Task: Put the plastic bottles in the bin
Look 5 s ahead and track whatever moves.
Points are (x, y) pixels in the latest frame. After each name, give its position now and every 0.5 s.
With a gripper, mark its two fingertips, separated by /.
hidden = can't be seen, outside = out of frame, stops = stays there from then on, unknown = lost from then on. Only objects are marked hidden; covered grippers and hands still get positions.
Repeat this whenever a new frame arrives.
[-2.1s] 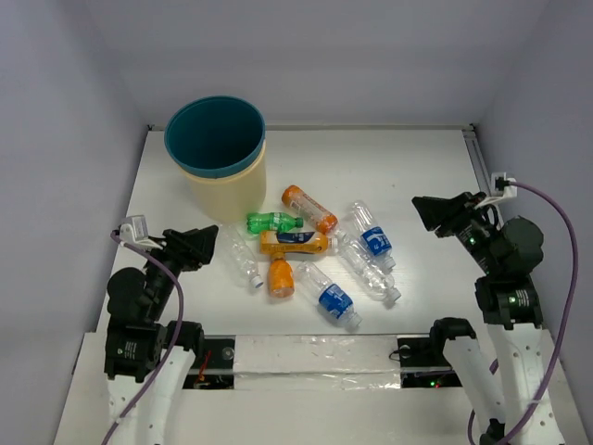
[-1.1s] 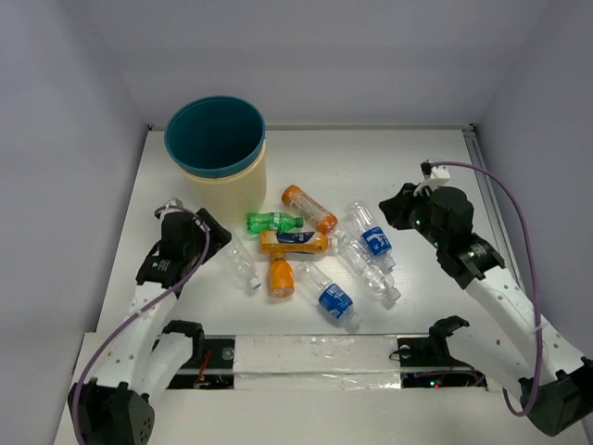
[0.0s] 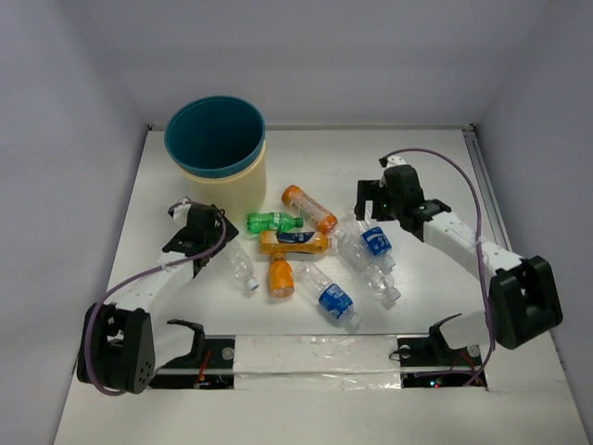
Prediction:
small clear bottle: (237, 259) (238, 259) (237, 260) (218, 229) (183, 142) (204, 136) (206, 158) (208, 163) (218, 161) stops
clear bottle with blue label: (372, 235) (374, 235) (378, 235) (382, 222) (389, 208) (367, 190) (308, 137) (251, 106) (232, 148) hidden hidden
left gripper: (213, 205)/(239, 233) (214, 215)/(236, 236) (212, 228)/(232, 239) (177, 186)/(209, 203) (148, 113)/(172, 116) (175, 92)/(200, 107) (177, 113)/(210, 140) (202, 212)/(236, 225) (237, 237)/(269, 259) (263, 250)/(286, 278) (266, 250)/(286, 277)
right gripper: (359, 219)/(380, 220) (355, 215)/(375, 215) (352, 221)/(372, 217) (362, 203)/(378, 203) (372, 188)/(394, 196) (349, 163)/(378, 186) (290, 108)/(320, 134) (233, 66)/(262, 95) (226, 98)/(257, 124) (296, 165)/(319, 190) (317, 270)/(349, 275)

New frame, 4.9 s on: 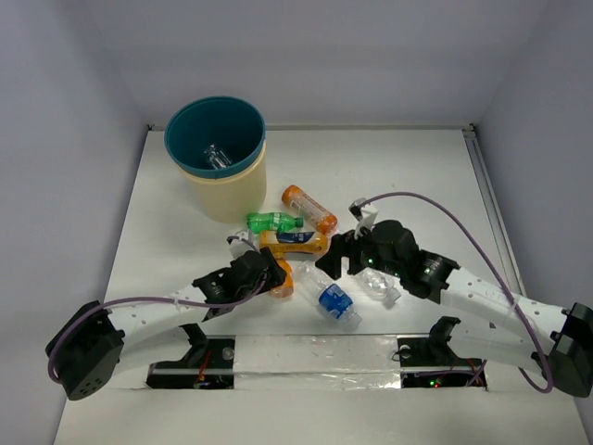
small orange bottle: (281, 275) (276, 275) (261, 235) (245, 134) (224, 151) (207, 170) stops
clear bottle with blue label: (328, 294) (328, 294) (326, 293) (321, 280) (324, 256) (282, 151) (249, 115) (233, 128) (238, 144) stops
left gripper: (267, 248)/(286, 276) (256, 250)/(281, 276) (231, 219)/(266, 238) (225, 123)/(254, 138) (172, 129)/(222, 106) (184, 190)/(220, 194) (188, 215)/(227, 218) (197, 223)/(238, 227) (249, 226)/(282, 245) (329, 239)/(348, 266) (362, 235)/(376, 270)
right gripper: (317, 265)/(350, 273) (316, 287)/(341, 285) (307, 295)/(328, 291) (306, 278)/(327, 287) (308, 253)/(335, 269) (264, 143)/(292, 169) (234, 104)/(259, 130) (221, 105)/(243, 124) (281, 118)/(300, 151) (356, 179)/(377, 214) (355, 210)/(383, 201)

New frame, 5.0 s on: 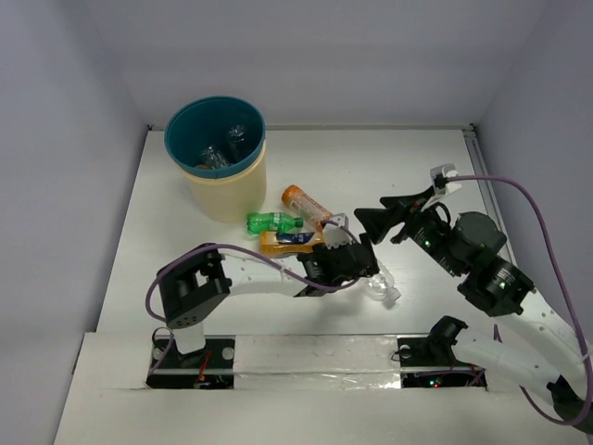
large clear bottle: (367, 268) (367, 268) (367, 262) (362, 250) (256, 174) (204, 91) (200, 108) (213, 128) (227, 145) (237, 149) (240, 150)
orange bottle with pale label: (312, 211) (312, 211) (312, 211) (312, 211) (312, 211) (312, 211) (312, 211) (314, 212) (318, 208) (307, 174) (276, 113)
left gripper: (364, 235)/(378, 271) (359, 248)/(380, 259) (356, 238)/(380, 251) (345, 215)/(372, 238) (224, 158)/(262, 160) (183, 56)/(221, 95) (146, 82)/(212, 85) (154, 102)/(217, 95) (166, 107)/(218, 104) (193, 137)/(228, 163) (208, 210)/(246, 224)
right gripper: (355, 212)/(383, 200) (352, 226)/(377, 213) (375, 223)/(396, 211) (414, 211)/(429, 202) (374, 202)/(385, 197) (313, 201)/(340, 204) (296, 194)/(316, 187) (297, 205)/(315, 196) (302, 203)/(317, 195) (291, 165)/(310, 168) (260, 96)/(287, 122)

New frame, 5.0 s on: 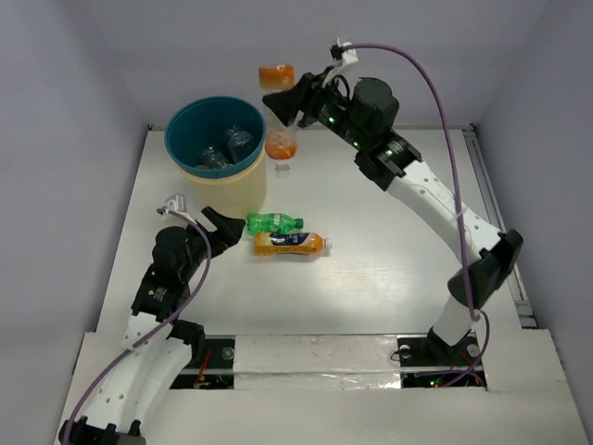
orange bottle with pale label: (279, 115) (233, 94) (202, 144) (210, 144) stops
orange bottle with navy label: (291, 243) (291, 243) (291, 243) (291, 243) (291, 243) (288, 253) (284, 263) (247, 165) (231, 105) (218, 124) (210, 136)
left gripper: (206, 209)/(245, 222) (231, 233)/(271, 249) (247, 237)/(282, 257) (224, 219)/(264, 228) (208, 219)/(249, 226) (196, 222)/(239, 226) (178, 225)/(224, 224) (146, 238)/(197, 226) stops
right gripper: (263, 98)/(291, 124) (223, 72)/(243, 98) (229, 97)/(258, 124) (289, 198)/(309, 218) (283, 240)/(300, 229) (275, 264)/(290, 250) (271, 271)/(286, 259) (234, 169)/(259, 187) (215, 95)/(242, 126) (215, 89)/(244, 119) (275, 153)/(295, 178)

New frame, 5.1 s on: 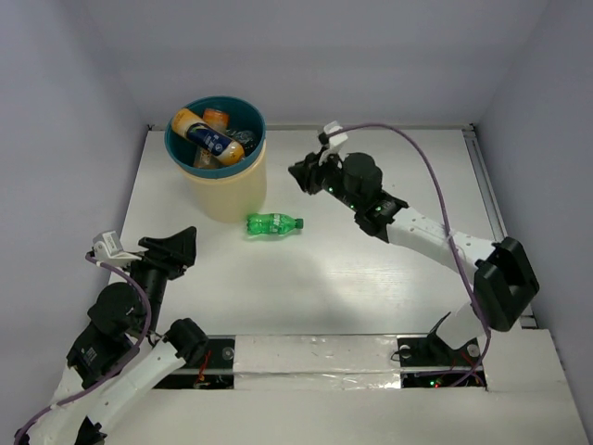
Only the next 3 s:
green bottle: (273, 223) (273, 223) (274, 226) (273, 213) (252, 151) (229, 104) (231, 116)
right gripper: (289, 169)/(307, 192) (283, 207)/(300, 211) (279, 242)/(295, 230) (280, 229)/(297, 229) (256, 165)/(275, 189) (231, 108)/(241, 139) (226, 116)/(246, 144)

